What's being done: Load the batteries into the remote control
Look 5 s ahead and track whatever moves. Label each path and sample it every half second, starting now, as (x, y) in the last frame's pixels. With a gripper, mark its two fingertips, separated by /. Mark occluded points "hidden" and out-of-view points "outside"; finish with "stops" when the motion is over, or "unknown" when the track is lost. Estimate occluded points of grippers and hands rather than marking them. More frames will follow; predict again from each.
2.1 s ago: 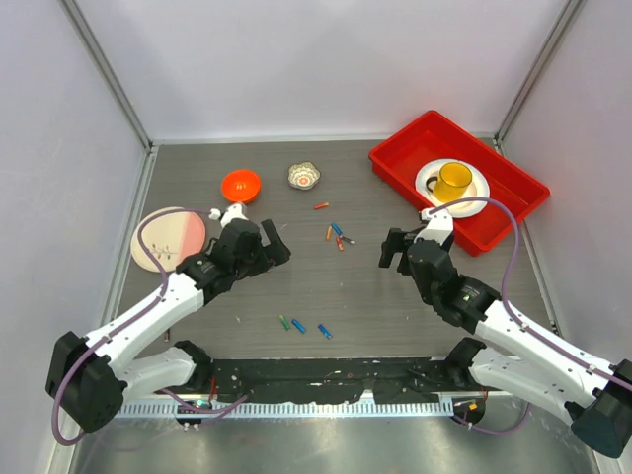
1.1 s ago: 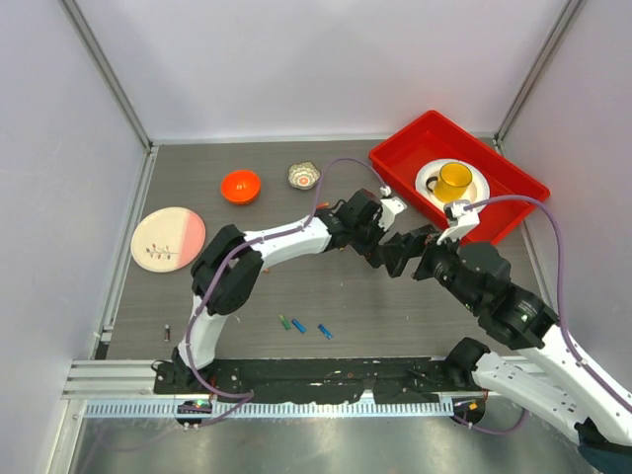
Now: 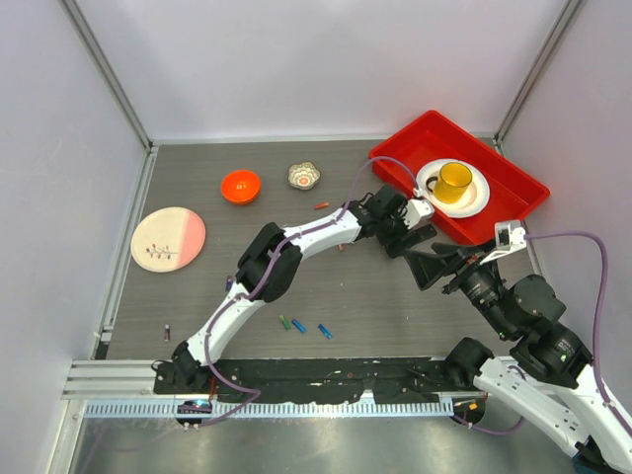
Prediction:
black remote control: (410, 241) (410, 240) (404, 242) (379, 240) (343, 226) (317, 232) (317, 236) (317, 237) (317, 237) (317, 237) (323, 239)
robot's left gripper: (392, 232)/(404, 254) (393, 236)/(401, 252) (389, 246)/(394, 255) (371, 248)/(379, 255) (325, 239)/(332, 241) (315, 253)/(316, 253) stops
robot's right gripper: (403, 249)/(431, 242) (405, 248)/(433, 242) (407, 247)/(435, 241) (432, 226)/(461, 232) (389, 229)/(418, 232) (336, 249)/(356, 243) (316, 242)/(332, 239) (314, 228)/(323, 228) (312, 234)/(316, 233) (312, 237)/(315, 236) (315, 245)/(319, 243)

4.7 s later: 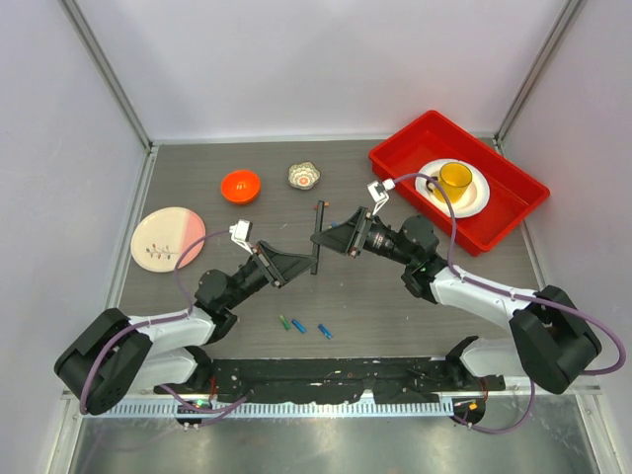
black remote control: (317, 238) (329, 240) (342, 256) (346, 267) (345, 269) (342, 266) (335, 258) stops
black battery cover: hidden (336, 264) (348, 277) (353, 287) (353, 288) (350, 286) (345, 277) stops
robot's left gripper: (316, 257)/(315, 257) (311, 253)/(311, 253) (303, 234)/(320, 234) (319, 249)/(336, 248) (340, 252)/(350, 253) (348, 253)/(349, 254) (331, 239)/(333, 239) (330, 239)/(332, 239) (332, 241)/(334, 241) (330, 242)/(338, 239) (336, 245)/(341, 244)
robot's right gripper: (312, 238)/(314, 237) (322, 240)/(330, 235) (341, 267)/(355, 259) (338, 272)/(352, 263) (337, 274)/(351, 265) (338, 273)/(352, 264) (335, 277)/(364, 259) (331, 280)/(360, 264) (334, 278)/(354, 267) stops

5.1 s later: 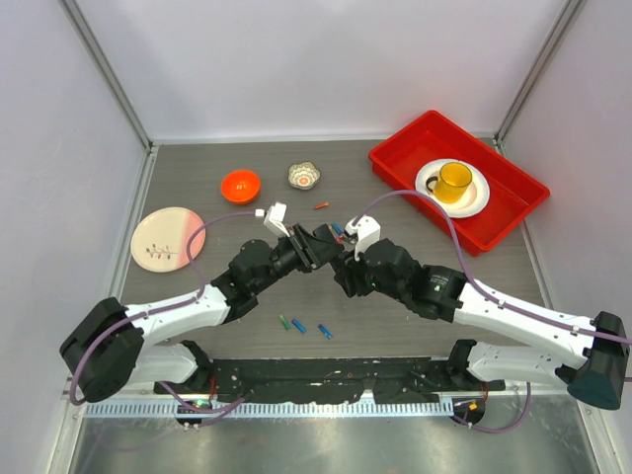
black remote control: (335, 254) (334, 254) (329, 254) (310, 244) (308, 242) (307, 243) (307, 243) (306, 242) (309, 244) (313, 248) (325, 252)
black battery cover: (346, 273) (345, 273) (341, 273) (324, 261) (322, 259) (321, 259) (321, 259) (320, 259) (322, 261) (327, 265) (336, 270)
robot's left gripper: (337, 247)/(342, 246) (340, 251)/(343, 250) (331, 247)/(334, 246) (312, 236)/(315, 236) (312, 234)/(314, 234) (311, 235)/(314, 235) (311, 235)/(314, 235) (310, 233)/(313, 233) (312, 235)/(314, 235) (315, 238)/(317, 237) (331, 244)/(332, 243)
robot's right gripper: (337, 277)/(351, 268) (337, 277)/(351, 268) (333, 281)/(360, 264) (339, 262)/(361, 262) (324, 252)/(339, 258) (320, 253)/(333, 259) (318, 252)/(330, 258) (319, 251)/(328, 255) (319, 247)/(335, 254) (332, 246)/(361, 240) (334, 277)/(363, 260)

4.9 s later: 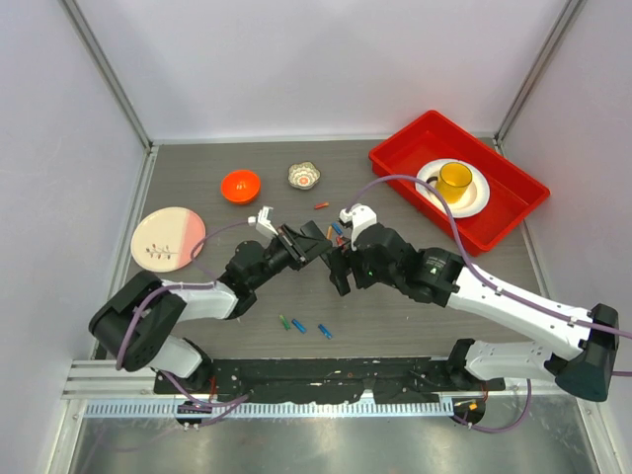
black remote control: (324, 252) (328, 251) (329, 250) (330, 249) (331, 249) (326, 244) (311, 243) (296, 257) (288, 266) (289, 270) (289, 272)
black battery cover: (336, 271) (338, 270) (340, 269) (341, 268) (342, 268) (348, 273) hidden (393, 269) stops
robot's left gripper: (329, 244)/(330, 242) (334, 241)/(335, 240) (335, 242)/(335, 240) (335, 241)/(336, 239) (335, 241)/(336, 240) (332, 238)/(332, 236) (315, 236)/(316, 235) (301, 252)/(302, 251) (293, 259)/(295, 258) (293, 261)/(294, 260) (294, 264)/(295, 263)
robot's right gripper: (332, 277)/(362, 260) (336, 280)/(362, 264) (337, 278)/(359, 264) (340, 275)/(355, 266) (342, 276)/(356, 267) (344, 276)/(358, 266) (373, 269)/(389, 265) (388, 271)/(403, 271) (384, 273)/(408, 273) (355, 251)/(382, 247) (346, 235)/(363, 230)

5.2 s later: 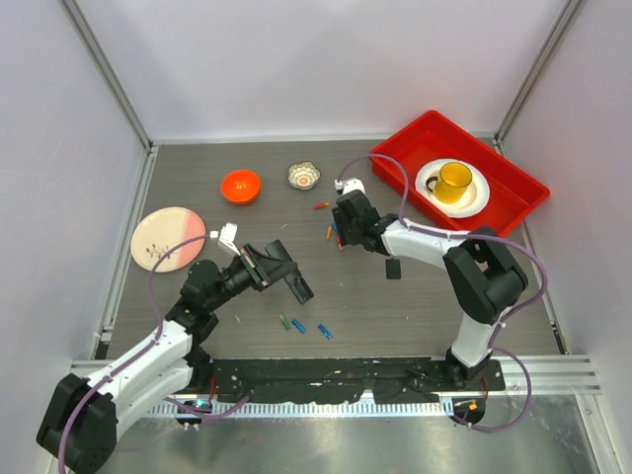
robot's right gripper: (345, 235)/(361, 230) (343, 241)/(358, 235) (347, 241)/(355, 237) (347, 241)/(354, 238) (348, 240)/(353, 239) (361, 245)/(362, 245) (352, 260)/(353, 261) (356, 256)/(361, 261) (356, 254)/(372, 262) (349, 264)/(374, 253) (348, 268)/(366, 252)

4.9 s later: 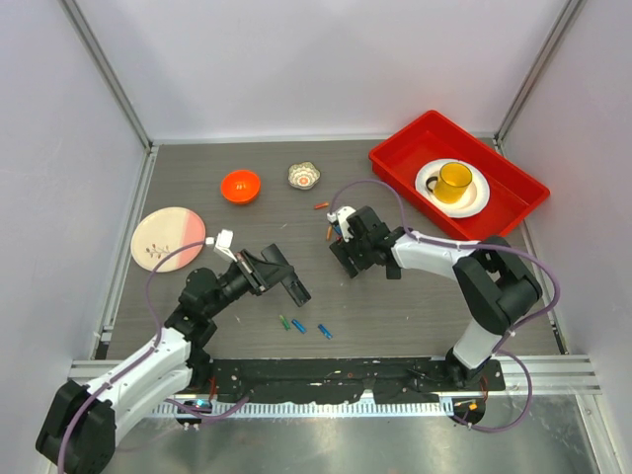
robot's right gripper: (347, 269)/(366, 253) (348, 263)/(364, 250) (349, 262)/(361, 252) (355, 261)/(369, 255) (361, 254)/(376, 258) (358, 254)/(373, 258) (353, 252)/(374, 258) (351, 255)/(375, 255) (350, 247)/(366, 237) (351, 255)/(365, 245) (355, 261)/(364, 255)

